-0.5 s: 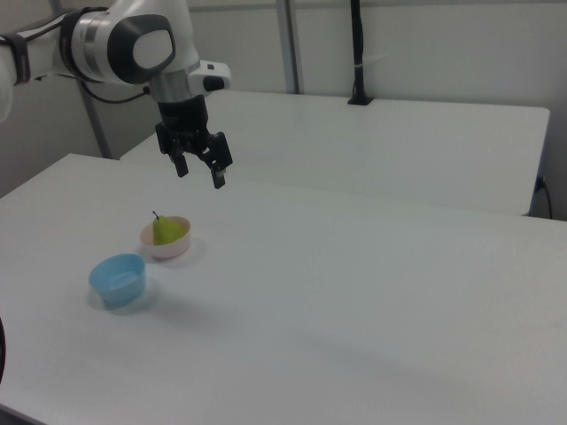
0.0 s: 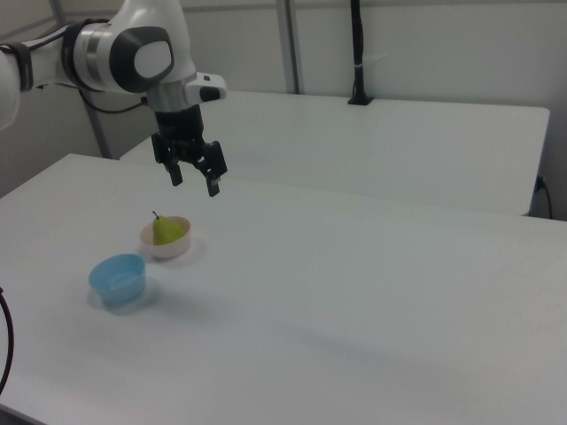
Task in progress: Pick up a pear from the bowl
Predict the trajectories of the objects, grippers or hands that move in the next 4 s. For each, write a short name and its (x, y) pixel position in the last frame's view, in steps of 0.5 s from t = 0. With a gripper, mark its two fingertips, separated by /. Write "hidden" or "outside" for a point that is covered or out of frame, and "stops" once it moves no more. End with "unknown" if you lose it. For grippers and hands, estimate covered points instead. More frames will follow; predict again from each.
green pear: (167, 232) (167, 232) (167, 232) (167, 232) (167, 229) (183, 193) (206, 210) (230, 235) (247, 253)
gripper: (214, 193)/(180, 184) (184, 195)/(151, 190) (175, 219)/(144, 216) (172, 238)/(149, 238) (171, 237)/(152, 237) (181, 195)/(162, 194) (248, 229)/(228, 226) (254, 255)/(229, 253) (245, 199)/(211, 196)

